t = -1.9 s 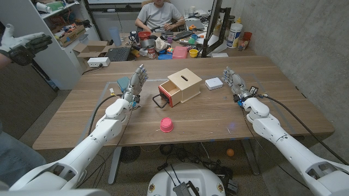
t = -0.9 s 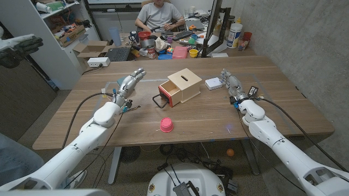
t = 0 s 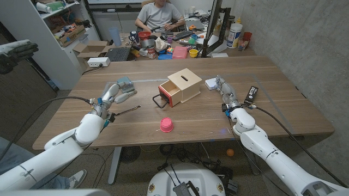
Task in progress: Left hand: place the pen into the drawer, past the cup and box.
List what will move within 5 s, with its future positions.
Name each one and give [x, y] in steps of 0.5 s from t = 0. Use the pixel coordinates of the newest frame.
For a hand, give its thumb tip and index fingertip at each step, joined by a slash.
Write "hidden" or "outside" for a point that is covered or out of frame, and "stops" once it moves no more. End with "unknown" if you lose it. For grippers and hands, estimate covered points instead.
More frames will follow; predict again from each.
left robot hand: [136, 91]/[130, 83] [135, 98]/[125, 91] [131, 102]/[123, 96] [128, 107]/[121, 100] [126, 108]/[118, 102] [126, 109]/[118, 104] [129, 109]/[121, 105] [130, 109]/[122, 104] [132, 109]/[124, 104] [136, 108]/[127, 103] [139, 108]/[129, 103]
right robot hand: [215, 85]/[218, 75] [216, 85]/[219, 75] [217, 82]/[222, 72] [218, 81]/[223, 70] [218, 81]/[223, 70] [218, 82]/[223, 71] [218, 82]/[223, 70] [218, 82]/[223, 70] [218, 82]/[224, 71] [219, 83]/[224, 72] [221, 83]/[226, 72]
gloved human hand: [0, 37]/[30, 40] [0, 35]/[27, 35] [0, 34]/[25, 33] [0, 33]/[23, 32] [0, 34]/[25, 34] [0, 34]/[27, 34] [0, 33]/[27, 33] [0, 32]/[29, 34] [0, 32]/[32, 36] [2, 30]/[37, 38] [4, 31]/[40, 40]

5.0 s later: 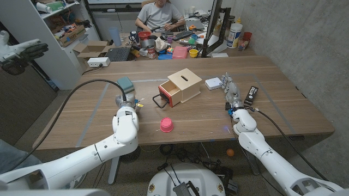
dark pen: [127, 111] [127, 111] [130, 111] [133, 111] [138, 109] [141, 105] hidden [148, 85] [157, 82] [168, 79] [171, 79]
left robot hand: [139, 108]/[129, 103] [137, 110]/[130, 105] [138, 110]/[133, 105] [139, 110]/[135, 105] [143, 109]/[140, 104] [146, 104]/[143, 100] [145, 97]/[142, 92] [151, 89]/[148, 84] [162, 82]/[160, 77] [171, 78]/[172, 74] [172, 77]/[176, 73]
right robot hand: [221, 83]/[226, 72] [221, 84]/[227, 73] [222, 84]/[228, 73] [223, 84]/[229, 73] [224, 84]/[230, 72] [225, 83]/[231, 71] [225, 82]/[232, 70] [227, 81]/[234, 70] [229, 82]/[236, 70] [231, 83]/[238, 72] [232, 84]/[240, 73]
gloved human hand: [4, 31]/[40, 40] [4, 31]/[39, 40] [7, 31]/[42, 40] [10, 31]/[45, 40] [8, 30]/[43, 39] [2, 28]/[38, 36] [0, 30]/[33, 34] [0, 32]/[29, 33] [0, 34]/[27, 35] [0, 36]/[28, 38] [0, 36]/[28, 38]

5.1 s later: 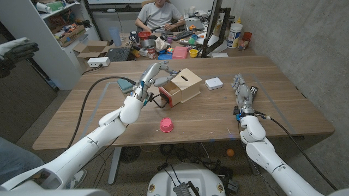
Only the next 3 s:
dark pen: [172, 78] [171, 79] [174, 78] [173, 82] [172, 88] [171, 93] hidden
left robot hand: [172, 77]/[176, 73] [175, 76]/[178, 72] [177, 75]/[180, 71] [177, 78]/[177, 75] [176, 79]/[175, 74] [170, 74]/[170, 68] [164, 68]/[164, 63]
gloved human hand: [0, 36]/[28, 38] [0, 35]/[27, 36] [0, 35]/[27, 36] [0, 34]/[27, 35] [0, 33]/[27, 34] [0, 28]/[19, 30] [0, 21]/[8, 25]

